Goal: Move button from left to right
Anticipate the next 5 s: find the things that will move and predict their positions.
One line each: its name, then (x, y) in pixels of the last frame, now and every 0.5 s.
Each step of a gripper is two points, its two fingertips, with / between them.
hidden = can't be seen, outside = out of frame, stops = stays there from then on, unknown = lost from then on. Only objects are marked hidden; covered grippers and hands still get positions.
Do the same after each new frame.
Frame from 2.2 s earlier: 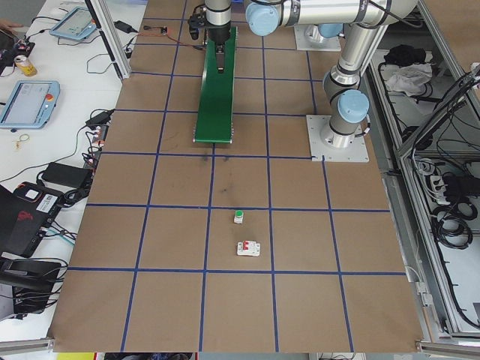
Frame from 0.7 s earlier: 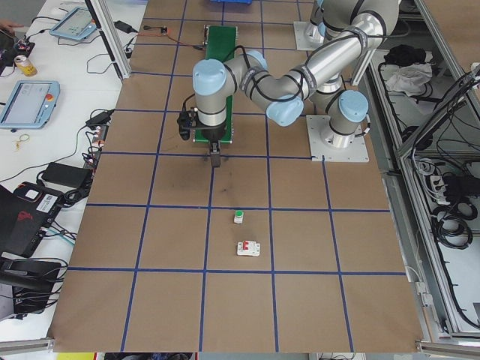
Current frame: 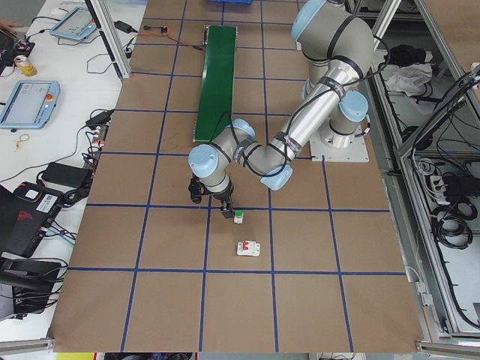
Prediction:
white push button with green cap: (239, 217) (239, 217) (239, 217) (236, 209) (227, 181) (219, 153) (211, 131) (205, 122) (207, 124) stops
right gripper: (227, 218)/(232, 214) (230, 222)/(234, 214) (233, 226)/(237, 214) (232, 220)/(236, 207) (224, 191)/(227, 180) (216, 162)/(218, 154) (209, 139)/(210, 133) (203, 130)/(204, 124) (205, 131)/(207, 125) (208, 130)/(209, 122) (209, 125)/(210, 115)

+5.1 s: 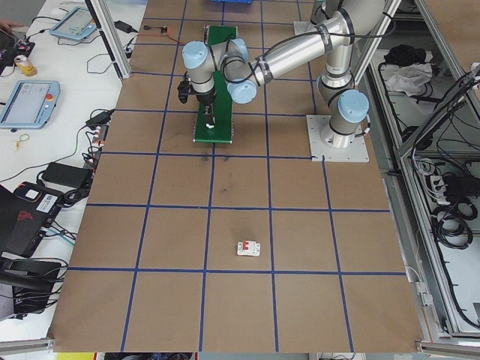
white push button with green cap: (210, 121) (211, 112) (212, 103) (213, 95) (213, 88) (214, 80) (215, 73) (216, 67) (216, 62) (217, 56) (217, 50)
right gripper: (209, 124)/(210, 114) (218, 104)/(218, 93) (227, 83)/(227, 73) (227, 82)/(227, 72) stops
left gripper: outside outside outside outside outside (216, 27)/(216, 21) (215, 31)/(215, 24) (215, 33)/(215, 26) (215, 35)/(215, 28) (216, 37)/(216, 30) (215, 41)/(215, 34)

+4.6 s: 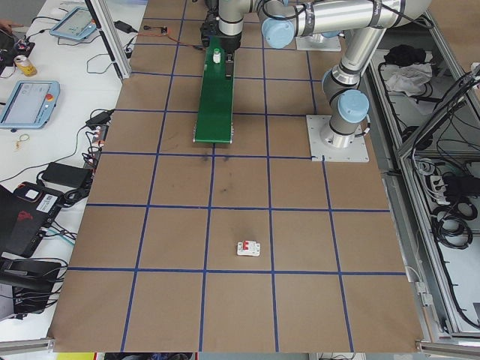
white push button with green cap: (217, 56) (217, 49) (217, 45) hidden hidden hidden hidden hidden hidden hidden hidden
left gripper: (216, 37)/(216, 30) (215, 42)/(215, 35) (217, 48)/(217, 42) outside outside outside outside outside outside outside outside

